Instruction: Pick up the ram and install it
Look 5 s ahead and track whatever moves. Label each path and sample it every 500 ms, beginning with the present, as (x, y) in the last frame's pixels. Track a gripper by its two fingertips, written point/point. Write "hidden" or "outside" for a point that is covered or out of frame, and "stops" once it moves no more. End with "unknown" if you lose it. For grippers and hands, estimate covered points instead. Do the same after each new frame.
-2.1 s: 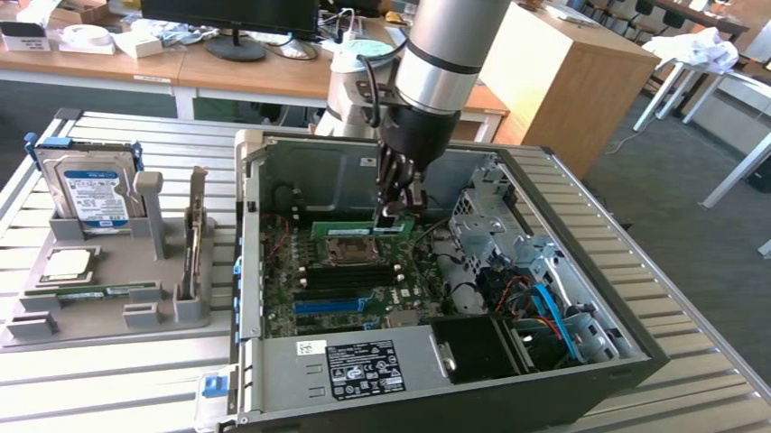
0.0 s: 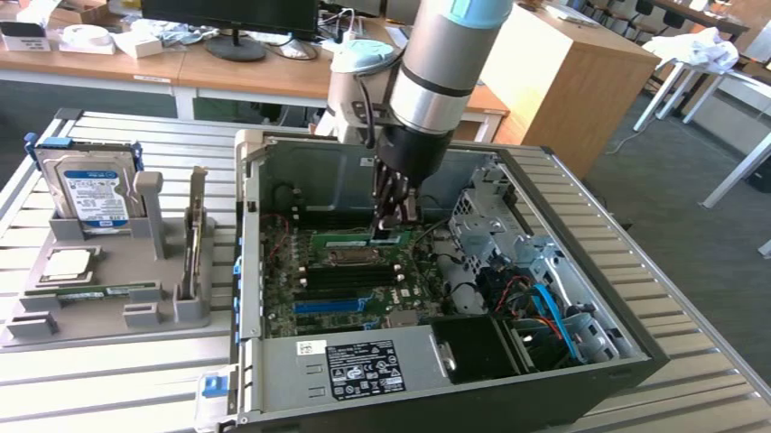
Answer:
green RAM stick: (359, 242) (359, 245) (358, 247) (358, 250) (358, 253) (357, 255) (356, 257) stops
gripper: (378, 235)/(378, 236) (377, 239)/(378, 239) (377, 241)/(377, 242) (376, 243)/(376, 244) (375, 245)/(375, 246) (375, 248)/(375, 248) (374, 250)/(374, 250) (373, 252)/(374, 252) stops

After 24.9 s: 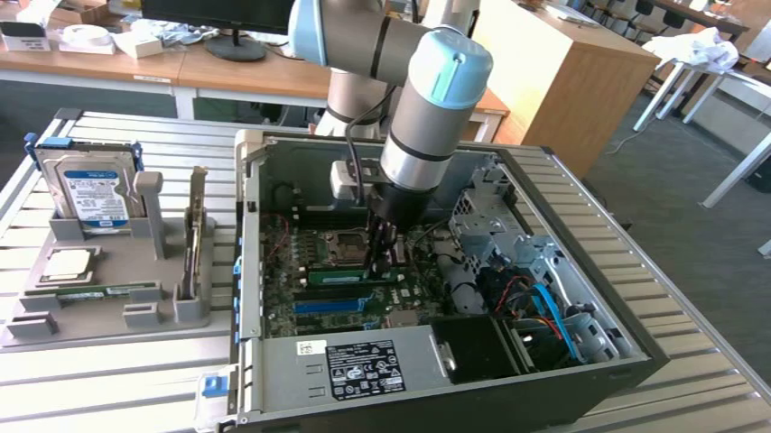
gripper: (370, 265)/(373, 276) (371, 263)/(374, 274) (373, 256)/(376, 268) (376, 247)/(379, 259) (379, 238)/(382, 249) (382, 227)/(385, 238) (385, 216)/(389, 228) (388, 208)/(392, 219) (390, 201)/(394, 213) stops

